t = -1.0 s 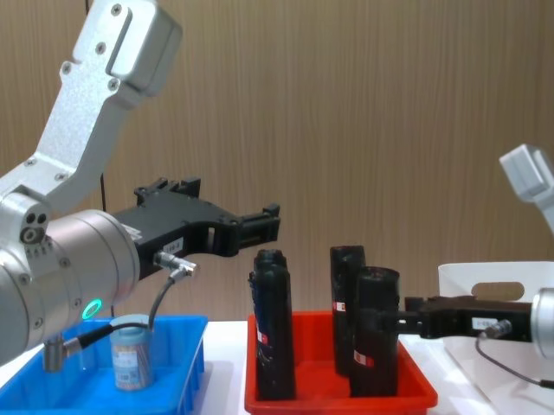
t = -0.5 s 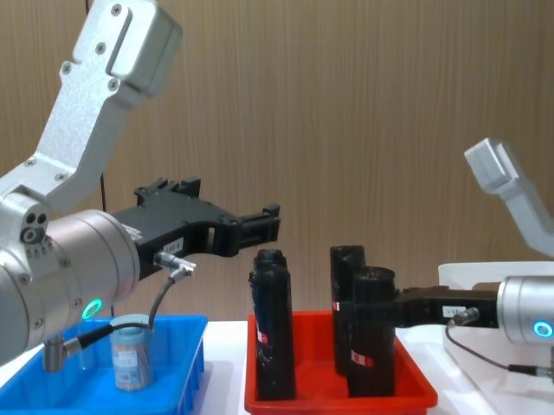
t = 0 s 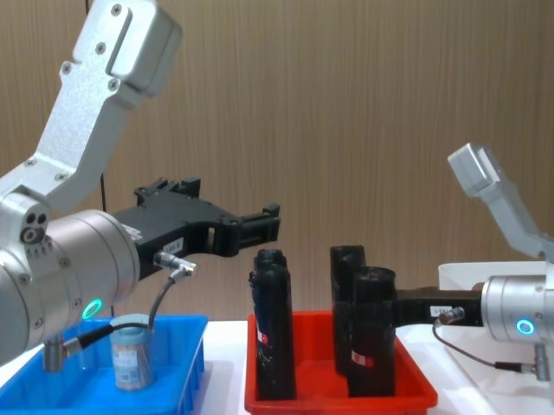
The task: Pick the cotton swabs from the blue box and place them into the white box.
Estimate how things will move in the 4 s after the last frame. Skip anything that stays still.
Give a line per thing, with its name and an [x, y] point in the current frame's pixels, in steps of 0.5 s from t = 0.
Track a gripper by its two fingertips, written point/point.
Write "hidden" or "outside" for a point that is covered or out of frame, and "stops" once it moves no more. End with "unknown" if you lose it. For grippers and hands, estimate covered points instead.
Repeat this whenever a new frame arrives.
black garbage bag roll: [372, 335] [370, 334] [377, 307] [409, 246] [462, 195] [510, 189] [547, 218] hidden hidden
right gripper: [336, 314]/[351, 299] [339, 311]/[346, 302] [350, 276]/[357, 269] [383, 216]/[389, 211] [435, 166]/[441, 163] [482, 157]/[488, 155] [518, 181]/[533, 179] [528, 195]/[552, 195] [532, 196]/[552, 196]

